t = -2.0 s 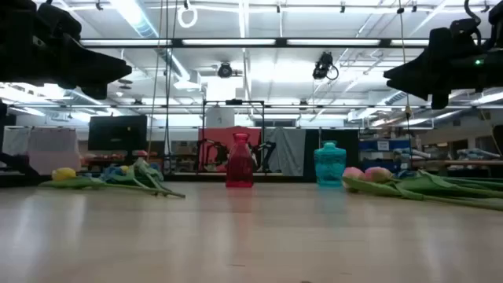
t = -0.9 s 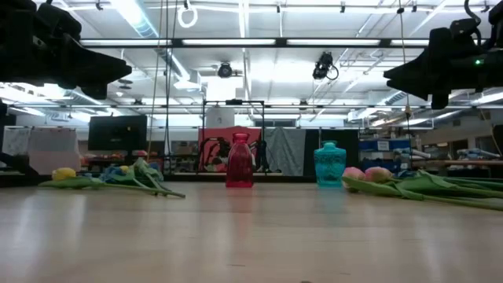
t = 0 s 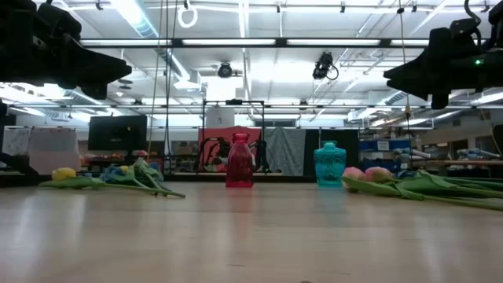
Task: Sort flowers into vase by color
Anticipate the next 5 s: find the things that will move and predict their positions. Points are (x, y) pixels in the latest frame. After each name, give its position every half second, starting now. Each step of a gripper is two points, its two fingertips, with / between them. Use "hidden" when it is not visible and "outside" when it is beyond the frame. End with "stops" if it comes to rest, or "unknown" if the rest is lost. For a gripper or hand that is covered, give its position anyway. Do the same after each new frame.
robot's left gripper: (130, 71)/(124, 67) (130, 71)/(124, 67) (130, 71)/(124, 67) (130, 56)/(125, 50) (121, 11)/(115, 1) (123, 14)/(117, 4) (129, 35)/(128, 27) (139, 64)/(141, 57) (141, 92)/(146, 88) (130, 135)/(138, 131) (136, 166)/(151, 163)
robot's right gripper: (384, 76)/(387, 84) (384, 76)/(387, 84) (384, 76)/(387, 84) (384, 76)/(387, 84) (384, 76)/(387, 83) (387, 57)/(389, 67) (386, 56)/(388, 66) (374, 55)/(375, 65) (348, 10)/(352, 19) (317, 40)/(323, 45) (317, 34)/(321, 39)

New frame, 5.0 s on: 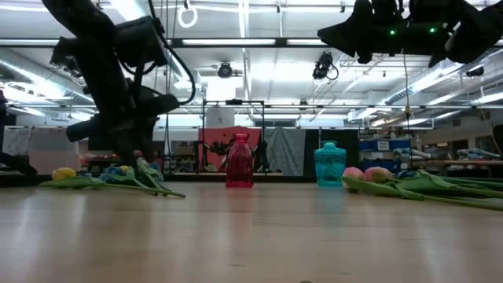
pink tulip: (151, 175) (151, 175) (150, 175) (150, 175) (155, 154) (164, 120) (174, 86) (193, 69) (218, 63) (219, 58) (218, 50)
blue flower bunch: (132, 177) (132, 177) (136, 178) (141, 179) (144, 179) stops
yellow tulip: (90, 182) (90, 182) (78, 183) (63, 184) (55, 184) (52, 183) stops
yellow tulip: (130, 176) (130, 176) (133, 177) (136, 177) (138, 178) stops
robot's left gripper: (136, 166)/(151, 163) (140, 169)/(155, 166) (141, 176)/(156, 172) (147, 176)/(149, 176) (155, 162)/(156, 162) (174, 108)/(175, 107) (184, 85)/(184, 84) (194, 64)/(194, 63) (220, 64)/(221, 63) (221, 58)/(222, 57) (221, 53)/(222, 52)
robot's right gripper: (317, 34)/(321, 39) (317, 36)/(321, 41) (317, 36)/(321, 41) (317, 35)/(321, 39) (318, 34)/(322, 41) (307, 46)/(311, 54) (305, 37)/(308, 47) (305, 37)/(308, 46) (305, 33)/(307, 43) (306, 33)/(308, 43) (311, 36)/(314, 45)

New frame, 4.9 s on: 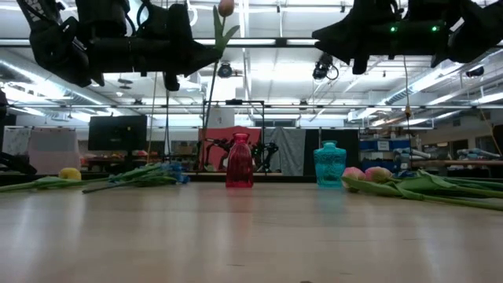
pink tulip: (219, 54) (215, 33) (228, 25) (234, 39) (240, 53) (246, 69) (254, 86) (265, 88) (260, 84) stops
robot's left gripper: (221, 55)/(221, 54) (217, 34)/(218, 33) (229, 25)/(230, 24) (240, 39)/(241, 38) (240, 47)/(241, 46) (247, 68)/(248, 67) (252, 85)/(253, 83) (239, 83)/(246, 78) (216, 98)/(223, 90) (190, 123)/(199, 116) (133, 164)/(142, 162)

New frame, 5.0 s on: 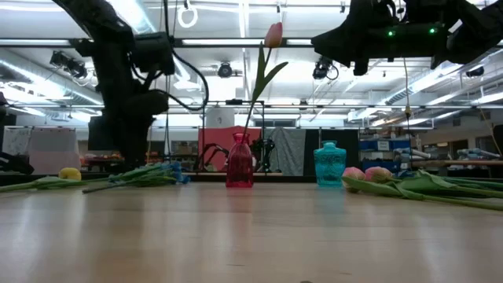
blue flower bunch: (146, 177) (157, 176) (174, 159) (181, 81) (158, 17) (161, 2) hidden hidden hidden hidden hidden
yellow tulip: (141, 177) (151, 178) (171, 167) (172, 130) (151, 174) (156, 181) stops
robot's left gripper: (133, 164)/(142, 162) (131, 185)/(139, 187) (131, 183)/(131, 183) (166, 76)/(167, 75) (125, 35)/(125, 33) outside outside outside outside outside outside
robot's right gripper: (310, 42)/(314, 49) (310, 43)/(314, 50) (310, 44)/(314, 51) (310, 45)/(314, 52) (310, 43)/(314, 51) (310, 44)/(314, 52) (309, 47)/(312, 57) (311, 32)/(312, 46) (305, 48)/(309, 61) stops

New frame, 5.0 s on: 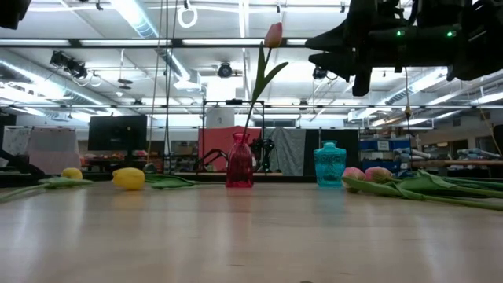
blue flower bunch: hidden hidden (63, 8) (119, 14) (167, 25) (176, 47) (158, 40) (149, 39) stops
purple glass vase: hidden (2, 134) (42, 137) (95, 142) (139, 146) (150, 146) stops
robot's left gripper: outside outside outside (128, 23)/(126, 21) (164, 50)/(163, 49) (169, 70)/(162, 63) (155, 66)/(145, 58) (144, 67)/(135, 61) (136, 77)/(128, 72) (137, 82)/(128, 76) (137, 85)/(130, 79)
robot's right gripper: (305, 45)/(308, 58) (305, 45)/(308, 58) (305, 45)/(308, 58) (305, 44)/(308, 58) (305, 44)/(308, 58) (305, 46)/(308, 59) (305, 56)/(309, 69) (307, 105)/(317, 111) (364, 133)/(375, 139) (414, 172)/(422, 173) (417, 198)/(422, 196)

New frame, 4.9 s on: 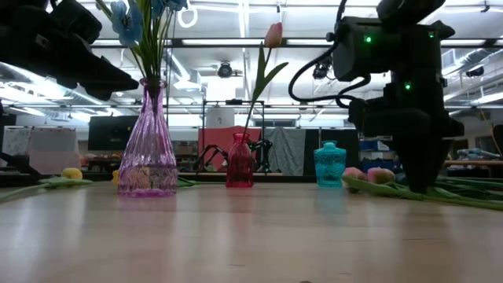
pink tulip: (431, 187) (415, 186) (382, 105) (314, 45) (267, 9) (292, 24) (287, 38) (267, 51) (256, 50) (248, 66) (243, 87)
pink tulip: (401, 190) (391, 191) stops
robot's left gripper: (137, 85)/(130, 79) (136, 89)/(129, 83) (136, 89)/(129, 84) (136, 90)/(128, 85) (136, 91)/(129, 86) (135, 93)/(128, 87) (138, 88)/(132, 82) (139, 91)/(134, 84) (140, 92)/(136, 86) (139, 92)/(136, 86) (138, 97)/(134, 91)
robot's right gripper: (419, 197)/(426, 194) (412, 190)/(413, 189) (358, 96)/(359, 97) outside outside (286, 8)/(286, 9) (289, 26)/(289, 27) (265, 38)/(265, 38) (254, 31)/(254, 32) (247, 49)/(247, 49) (238, 75)/(238, 77)

